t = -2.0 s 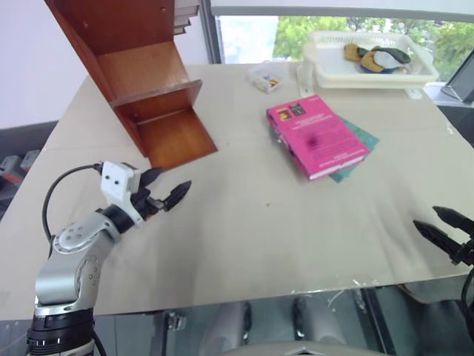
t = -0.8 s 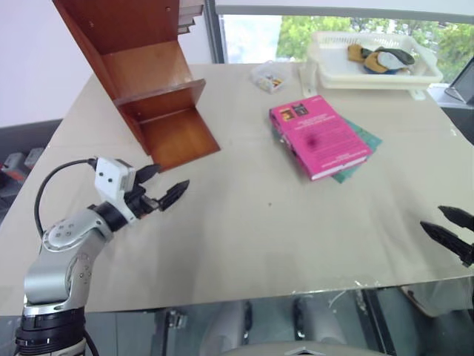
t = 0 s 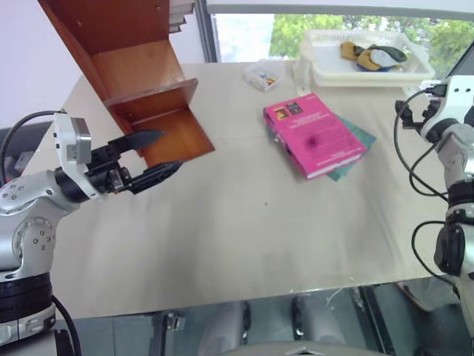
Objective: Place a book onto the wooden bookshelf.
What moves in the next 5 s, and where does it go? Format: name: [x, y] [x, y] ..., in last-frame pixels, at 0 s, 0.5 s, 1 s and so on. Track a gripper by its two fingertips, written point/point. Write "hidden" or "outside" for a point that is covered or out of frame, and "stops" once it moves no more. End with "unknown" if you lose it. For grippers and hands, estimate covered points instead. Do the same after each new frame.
pink hardcover book: [314, 136] [307, 135] [298, 135] [275, 134] [258, 136] [258, 136] [247, 139] [256, 139] [257, 139] stops
teal hardcover book: [321, 141] [314, 141] [306, 140] [285, 141] [273, 143] [273, 143] [266, 145] [274, 146] stops
left gripper: [165, 133]/[184, 162] [165, 134]/[185, 163] [165, 136]/[186, 165] [164, 140]/[186, 168] [164, 142]/[186, 170] [164, 139]/[186, 167] [164, 141]/[186, 170] [190, 135]/[210, 165] [221, 127]/[239, 151] [244, 119]/[262, 133] [243, 122]/[260, 137]
right gripper: [397, 104]/[430, 103] [382, 121]/[396, 117] [363, 133]/[361, 121] [338, 145]/[327, 128] [317, 157]/[313, 154] [322, 133]/[318, 128] [303, 158]/[298, 154] [338, 188]/[344, 177] [382, 202]/[395, 184] [419, 215]/[438, 194] [420, 212]/[440, 192]

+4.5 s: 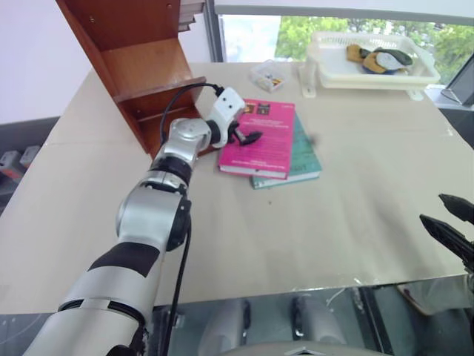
pink hardcover book: [258, 139] [259, 141] [260, 144] [260, 146] [261, 146] [255, 146] [251, 147] [250, 147] [253, 147] [258, 147] [263, 150]
left gripper: [244, 119]/[262, 133] [243, 122]/[260, 137] [241, 125]/[257, 141] [240, 128]/[256, 145] [237, 135]/[250, 153] [237, 136]/[246, 141] [233, 132]/[240, 130] [228, 138]/[234, 130] [229, 156]/[235, 143] [240, 163]/[244, 148] [247, 171]/[252, 157]
right gripper: [419, 215]/[438, 194] [420, 212]/[440, 192] [420, 210]/[442, 191] [421, 207]/[444, 188] [421, 203]/[444, 185] [421, 203]/[444, 185] [422, 203]/[444, 184] [424, 204]/[444, 183] [432, 210]/[442, 184] [439, 211]/[442, 181] [438, 211]/[442, 182]

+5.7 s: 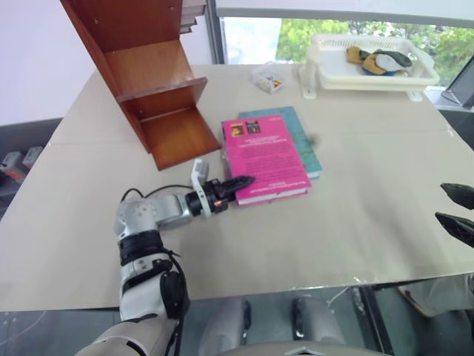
pink hardcover book: [265, 159] [265, 157] [266, 157] [278, 135] [294, 103] [301, 71] [270, 57] [230, 46] [214, 47] [204, 55] [187, 65]
teal hardcover book: [279, 146] [279, 146] [281, 146] [281, 146] [277, 142] [265, 131] [264, 131] [262, 130] stops
left gripper: [250, 190]/[255, 179] [248, 184]/[253, 169] [248, 169]/[252, 157] [258, 146]/[261, 136] [270, 120]/[276, 113] [282, 80]/[288, 89] [264, 49]/[262, 69] [227, 39]/[223, 59] [211, 40]/[210, 59] [202, 47]/[203, 66] [184, 57]/[187, 76]
right gripper: [435, 213]/[440, 185] [434, 211]/[442, 182] [434, 207]/[443, 179] [435, 204]/[443, 177] [435, 200]/[442, 173] [443, 183]/[446, 158] [459, 154]/[453, 133] [457, 135]/[447, 117] [458, 132]/[450, 116] [457, 117]/[449, 106] [456, 112]/[449, 100]

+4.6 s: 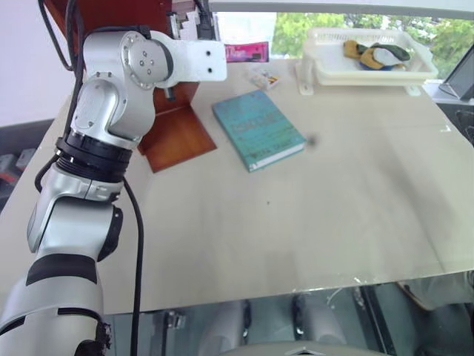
pink hardcover book: [203, 57] [183, 67] [168, 72] [167, 75] [171, 76] [172, 76] [172, 76] [172, 76] [176, 78] stops
left gripper: [201, 49]/[202, 68] [180, 58]/[184, 78] [163, 64]/[169, 83] [159, 65]/[165, 85] [155, 60]/[165, 88] [127, 46]/[143, 80] outside outside [33, 137]/[63, 147] [174, 155]/[196, 161] [199, 161]/[216, 171]
right gripper: [456, 113]/[449, 103] [456, 112]/[449, 99] [447, 110]/[440, 97] [441, 110]/[433, 97] [440, 107]/[433, 94] [436, 104]/[430, 93] [434, 104]/[432, 93] [433, 103]/[436, 94] [447, 103]/[445, 93] [450, 141]/[445, 128] [428, 200]/[428, 184]

